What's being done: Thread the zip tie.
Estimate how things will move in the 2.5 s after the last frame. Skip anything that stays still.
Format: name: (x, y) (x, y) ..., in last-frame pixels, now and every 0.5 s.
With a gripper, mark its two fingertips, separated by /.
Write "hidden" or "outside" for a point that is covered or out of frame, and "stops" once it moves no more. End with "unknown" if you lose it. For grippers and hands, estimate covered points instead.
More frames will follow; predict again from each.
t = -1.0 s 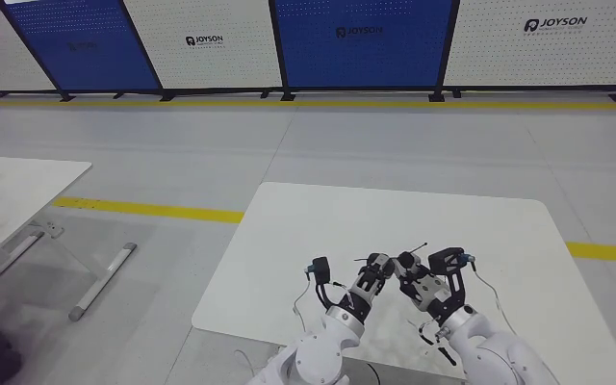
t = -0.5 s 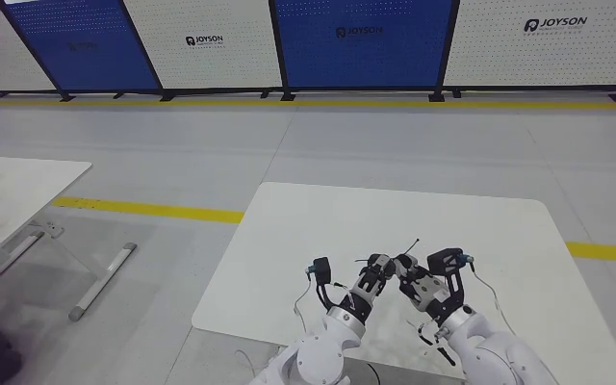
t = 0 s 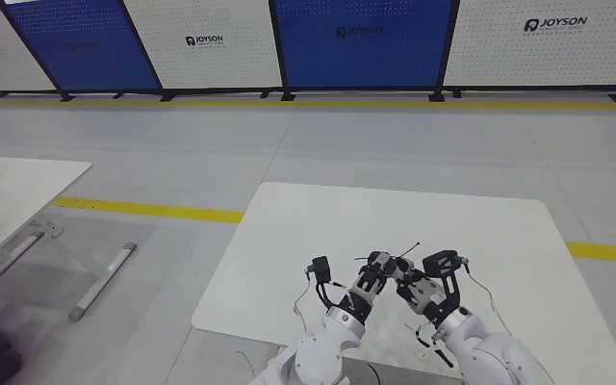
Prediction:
black zip tie: (376, 258) (377, 255) (372, 253) (349, 248) (337, 246) (335, 246)
black zip tie: (401, 256) (391, 258) (380, 253) (356, 248) (344, 246) (341, 245)
robot's left gripper: (388, 250)/(388, 249) (389, 246)/(389, 246) (384, 244)/(384, 244) (362, 240)/(362, 239) (343, 237)/(343, 237) (343, 237)/(343, 237)
robot's right gripper: (389, 263)/(389, 263) (386, 268)/(387, 268) (389, 266)/(390, 266) (482, 245)/(500, 256) (554, 252)/(559, 269) (554, 252)/(559, 269)

